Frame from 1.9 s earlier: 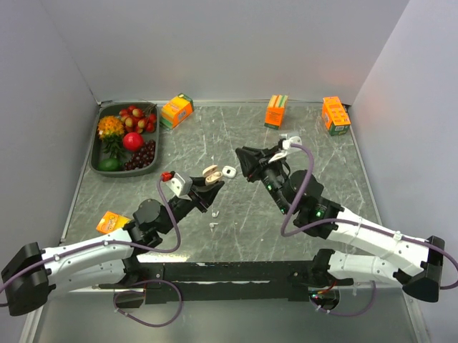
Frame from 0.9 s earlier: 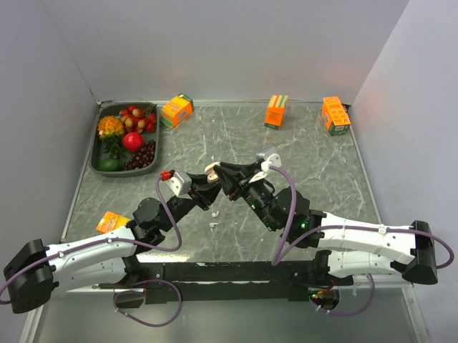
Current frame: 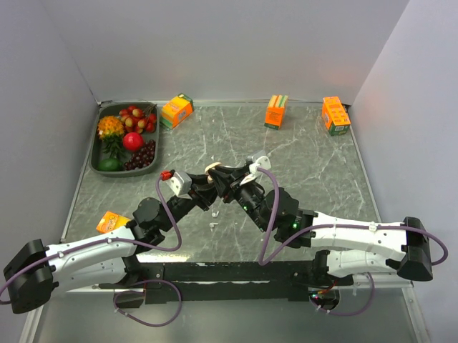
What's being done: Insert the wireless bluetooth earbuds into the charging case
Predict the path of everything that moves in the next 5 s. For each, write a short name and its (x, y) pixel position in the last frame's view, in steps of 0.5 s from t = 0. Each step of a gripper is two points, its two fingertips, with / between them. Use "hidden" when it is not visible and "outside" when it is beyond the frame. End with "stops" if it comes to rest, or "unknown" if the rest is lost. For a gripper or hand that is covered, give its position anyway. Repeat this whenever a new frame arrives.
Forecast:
beige charging case: (213, 171) (214, 172) (214, 172) (214, 174) (214, 181) (214, 190) (209, 180) (206, 164) (207, 160) (207, 162) hidden
robot's left gripper: (222, 174)/(226, 178) (222, 175)/(226, 179) (222, 175)/(226, 179) (222, 175)/(226, 179) (220, 184)/(224, 189) (218, 189)/(222, 194) (214, 185)/(218, 189) (202, 176)/(205, 175) (206, 170)/(209, 169) (204, 171)/(211, 168) (198, 174)/(214, 167)
robot's right gripper: (210, 168)/(214, 166) (210, 169)/(214, 167) (209, 171)/(217, 167) (217, 160)/(229, 154) (219, 149)/(219, 149) (212, 179)/(212, 179) (243, 170)/(247, 169) (245, 182)/(252, 180) stops

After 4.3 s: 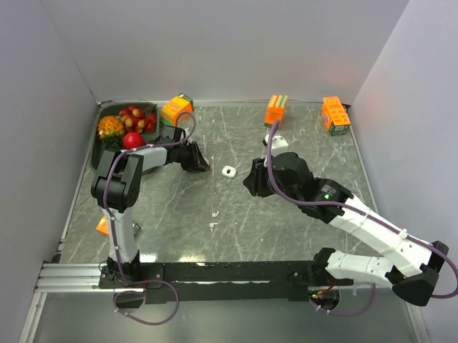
white charging case: (229, 171) (229, 171) (229, 171) (229, 171) (229, 171) hidden hidden hidden hidden hidden (224, 204)
robot's left gripper: (205, 170)/(209, 169) (202, 171)/(217, 165) (190, 167)/(210, 163) (175, 192)/(194, 183) (187, 178)/(209, 174) (217, 172)/(238, 175) (218, 172)/(238, 178) (220, 171)/(236, 176) (222, 172)/(234, 176) (213, 174)/(225, 179) (222, 198)/(229, 212)
robot's right gripper: (244, 181)/(251, 179) (245, 181)/(252, 179) (241, 175)/(259, 173) (224, 171)/(243, 174) (246, 169)/(264, 176) (261, 174)/(279, 181) (269, 173)/(287, 180) (270, 174)/(288, 182) (271, 175)/(288, 183) (267, 167)/(283, 173) (237, 175)/(255, 168)

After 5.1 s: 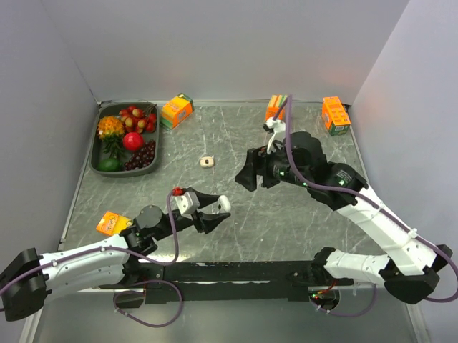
robot's left gripper: (222, 198)/(229, 212) (220, 192)/(228, 207) stops
robot's right gripper: (235, 178)/(254, 170) (225, 194)/(245, 186) (216, 200)/(236, 191) (216, 198)/(235, 190) (218, 196)/(237, 189) (221, 193)/(240, 187) (225, 191)/(245, 185) (223, 186)/(238, 181) (220, 188)/(230, 185) (221, 190)/(229, 187) (224, 193)/(228, 192)

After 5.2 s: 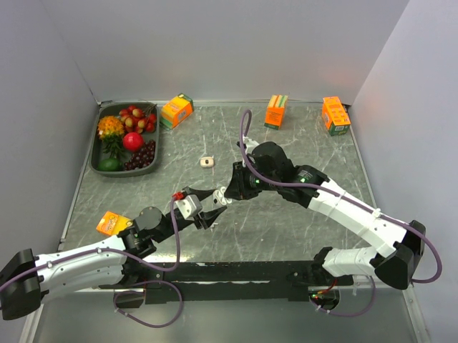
white charging case: (223, 196) (228, 193) (235, 196) (239, 200) (237, 204) (236, 205) (236, 205) (235, 204) (223, 199) (208, 193) (190, 187)
robot's left gripper: (217, 192)/(226, 206) (211, 184)/(227, 209) (225, 190)/(232, 218) (234, 201)/(233, 226) (236, 200)/(234, 223) (236, 204)/(235, 220) (236, 204)/(235, 218) (236, 209)/(236, 215) (234, 209)/(234, 215) (207, 196)/(210, 200) (194, 192)/(197, 195)
robot's right gripper: (225, 194)/(228, 193) (231, 189)/(234, 188) (244, 186)/(246, 183) (242, 196)/(243, 193) (237, 200)/(238, 197) (236, 200)/(237, 197) (236, 200)/(237, 197) (236, 200)/(237, 197) (234, 199)/(241, 180) (238, 192)/(248, 188) (224, 212)/(234, 207)

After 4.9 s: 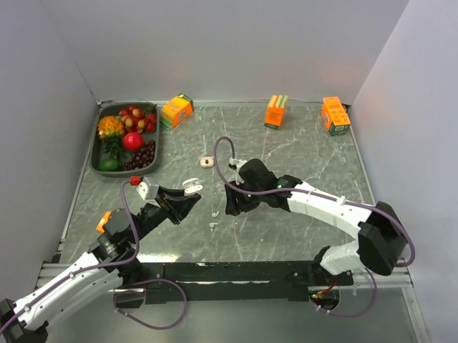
white charging case: (192, 186) (186, 188) stops
robot's left gripper: (196, 191)/(199, 194) (190, 193)/(194, 196) stops
robot's right gripper: (226, 212)/(237, 207) (215, 217)/(224, 210) (211, 224)/(219, 217) (208, 215)/(217, 209) (211, 214)/(216, 209) (219, 203)/(226, 200) (234, 188)/(246, 186) (235, 191)/(248, 189) (232, 192)/(243, 186) (232, 191)/(240, 187) (232, 190)/(238, 187)

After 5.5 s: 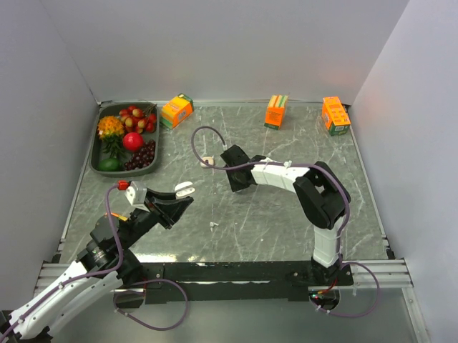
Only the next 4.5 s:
robot's right gripper: (235, 189)/(238, 188) (242, 186)/(245, 187) (246, 188)/(248, 190) (245, 182)/(254, 192) (247, 176)/(262, 175) (235, 187)/(247, 180) (236, 191)/(248, 184) (239, 192)/(247, 188) stops

